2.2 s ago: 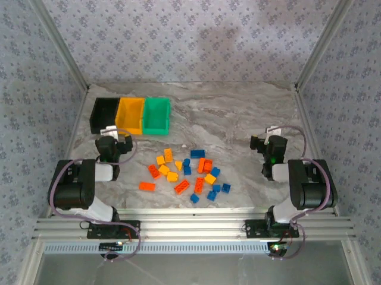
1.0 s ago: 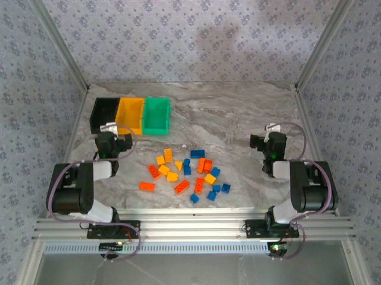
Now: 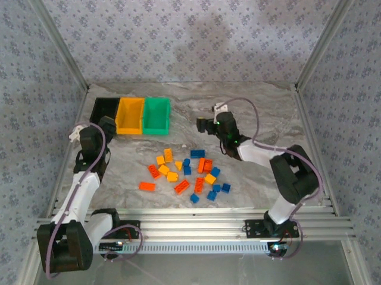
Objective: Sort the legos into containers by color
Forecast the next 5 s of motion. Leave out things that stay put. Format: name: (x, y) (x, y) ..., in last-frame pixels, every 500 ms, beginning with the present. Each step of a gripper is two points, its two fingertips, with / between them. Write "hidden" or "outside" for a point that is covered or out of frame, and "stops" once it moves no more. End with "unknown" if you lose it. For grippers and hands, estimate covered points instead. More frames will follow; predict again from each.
black bin: (105, 115) (105, 115) (103, 115) (99, 116) (95, 116) (95, 116) (95, 116) (95, 116) (103, 120) (136, 122) (146, 124)
yellow bin: (130, 116) (130, 116) (128, 116) (125, 116) (121, 117) (120, 117) (120, 117) (120, 117) (129, 118) (163, 121) (173, 123)
green bin: (157, 116) (157, 116) (155, 116) (151, 117) (147, 118) (146, 118) (146, 118) (146, 118) (155, 115) (189, 119) (200, 122)
robot's left gripper: (98, 139)/(107, 121) (103, 136)/(114, 122) (110, 135)/(122, 122) (114, 135)/(125, 123) (117, 131)/(127, 121) (125, 119)/(136, 115) (123, 114)/(135, 110) (126, 119)/(136, 116) (139, 116)/(143, 116) (170, 120)/(174, 119) (191, 125)/(195, 125)
robot's right gripper: (202, 118)/(222, 115) (158, 104)/(178, 97) (171, 108)/(185, 110) (163, 113)/(180, 116) (160, 114)/(178, 117) (174, 110)/(193, 110) (200, 99)/(214, 107) (187, 114)/(205, 118) (199, 118)/(218, 122) (214, 130)/(233, 136) (225, 137)/(244, 144)

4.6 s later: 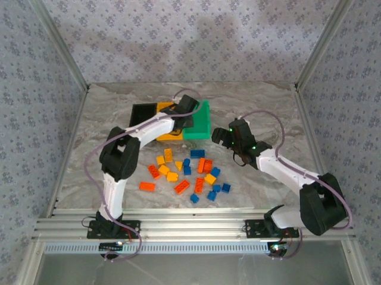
black bin: (143, 122) (147, 125) (151, 127) (154, 129) stops
yellow bin: (170, 121) (173, 124) (177, 126) (181, 129) stops
green bin: (196, 120) (200, 123) (204, 125) (208, 128) stops
small blue lego brick: (215, 172) (215, 172) (215, 172) (215, 172) (215, 172) hidden hidden hidden (210, 126) (210, 119) (210, 119)
robot's left gripper: (180, 120)/(184, 120) (191, 127)/(195, 127) (189, 131)/(197, 130) (176, 118)/(199, 116) (156, 149)/(176, 148) (151, 153)/(172, 151) (148, 152)/(169, 150) (144, 156)/(164, 153) (134, 162)/(155, 156) (136, 174)/(154, 169) (138, 181)/(153, 175)
robot's right gripper: (217, 133)/(236, 140) (226, 138)/(245, 145) (231, 141)/(249, 149) (224, 152)/(243, 159) (216, 166)/(228, 173) (212, 168)/(222, 174) (217, 169)/(222, 172) (208, 129)/(214, 130) (205, 119)/(218, 121) (205, 139)/(218, 141) (208, 145)/(222, 148)

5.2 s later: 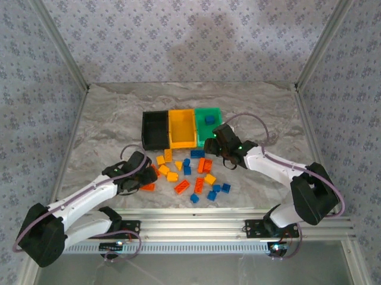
orange lego brick: (154, 172) (154, 172) (154, 172) (154, 172) (153, 173) (151, 175) (154, 166) hidden (184, 131) hidden (183, 129)
robot's left gripper: (137, 182)/(152, 175) (143, 171)/(155, 165) (151, 166)/(158, 163) (140, 174)/(151, 170) (145, 175)/(159, 170) (145, 175)/(152, 173) (155, 154)/(161, 152) (181, 121)/(186, 121) (178, 121)/(193, 121) (168, 137)/(188, 137) (152, 161)/(171, 160)
robot's right gripper: (208, 145)/(222, 148) (210, 146)/(223, 148) (212, 145)/(226, 149) (214, 145)/(227, 148) (214, 145)/(227, 148) (214, 146)/(227, 149) (217, 145)/(230, 149) (219, 147)/(232, 152) (220, 149)/(234, 154) (215, 161)/(230, 165) (204, 179)/(219, 175)

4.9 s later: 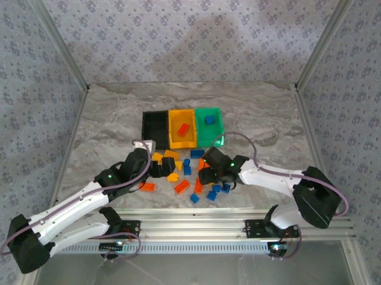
small yellow lego brick: (210, 179) (212, 178) (215, 178) (217, 178) hidden (149, 134) (163, 122) stops
orange lego brick: (207, 166) (207, 166) (207, 166) (207, 166) (207, 166) (207, 166) (207, 166) (207, 166) (210, 167) (213, 168) (216, 170)
robot's left gripper: (152, 162)/(172, 161) (150, 161)/(170, 159) (149, 161)/(169, 159) (141, 163)/(161, 158) (130, 169)/(151, 162) (128, 171)/(148, 164) (130, 171)/(150, 164) (134, 170)/(154, 163) stops
robot's right gripper: (204, 177)/(219, 175) (211, 176)/(222, 174) (213, 177)/(225, 176) (213, 168)/(220, 167) (162, 134)/(168, 133) (148, 129)/(162, 127) (172, 139)/(187, 139) (211, 174)/(225, 174) (208, 164)/(221, 166) (215, 165)/(227, 168) (214, 165)/(227, 167)

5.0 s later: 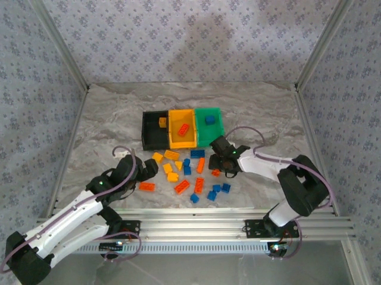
orange lego brick: (216, 170) (217, 164) (195, 141) (179, 128) hidden hidden hidden (188, 129) stops
orange lego brick: (147, 186) (147, 186) (147, 186) (147, 186) (149, 186) (150, 186) hidden hidden hidden hidden (180, 123)
robot's left gripper: (133, 171)/(153, 164) (133, 172)/(152, 164) (132, 174)/(152, 167) (130, 179)/(150, 172) (135, 180)/(154, 176) (139, 185)/(156, 184) (142, 184)/(155, 184) (159, 150)/(172, 150) (171, 123)/(184, 123) (169, 125)/(186, 125) (162, 169)/(180, 169)
robot's right gripper: (214, 164)/(227, 167) (218, 165)/(224, 166) (184, 129)/(190, 129) (174, 123)/(185, 123) (179, 123)/(193, 123) (189, 128)/(203, 129) (193, 126)/(207, 128) (206, 134)/(220, 137) (214, 140)/(228, 144) (216, 140)/(231, 145) (219, 145)/(234, 149)

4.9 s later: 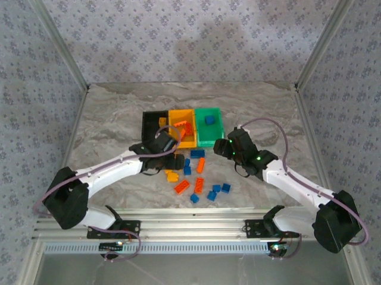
small yellow lego brick: (173, 177) hidden hidden hidden hidden (161, 128) stops
orange lego brick: (201, 165) (201, 165) (201, 165) (201, 165) (201, 165) (201, 165) (201, 165) (201, 165) (206, 168) (188, 137) (186, 133)
robot's left gripper: (162, 161)/(180, 162) (167, 174)/(182, 175) (167, 177)/(176, 177) (153, 147)/(162, 145) (150, 123)/(161, 120) (153, 120)/(173, 114) (154, 160)/(175, 159) (140, 169)/(160, 165) (136, 172)/(156, 167) stops
robot's right gripper: (219, 144)/(234, 149) (220, 144)/(236, 148) (222, 142)/(237, 148) (223, 143)/(238, 149) (224, 146)/(239, 151) (222, 154)/(237, 159) (213, 170)/(228, 172) (195, 160)/(205, 161) (204, 164)/(208, 165) (185, 133)/(190, 134) (176, 124)/(188, 124)

